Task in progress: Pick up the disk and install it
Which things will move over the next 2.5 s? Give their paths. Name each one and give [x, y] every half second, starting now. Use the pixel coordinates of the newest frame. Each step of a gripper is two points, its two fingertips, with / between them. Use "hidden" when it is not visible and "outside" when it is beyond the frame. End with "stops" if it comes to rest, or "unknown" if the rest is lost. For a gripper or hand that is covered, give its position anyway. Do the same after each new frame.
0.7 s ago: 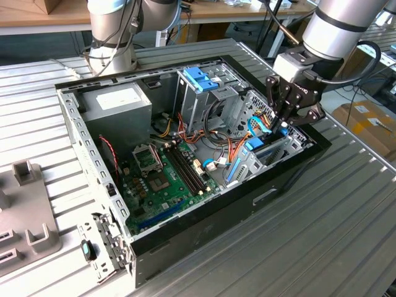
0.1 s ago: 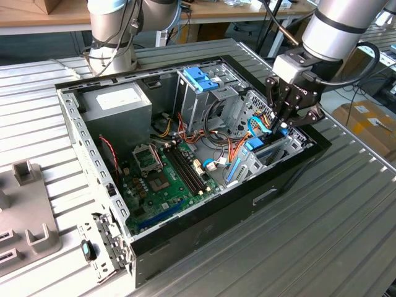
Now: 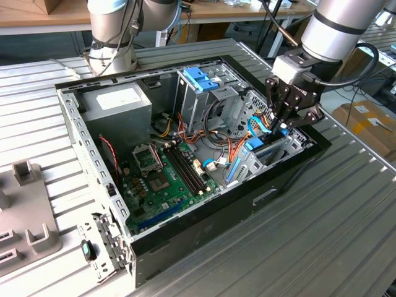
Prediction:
gripper: [276, 128]/[278, 130] [276, 129]/[278, 130] [276, 124]/[281, 129] [280, 118]/[285, 122] [281, 117]/[286, 121] [276, 118]/[281, 123]

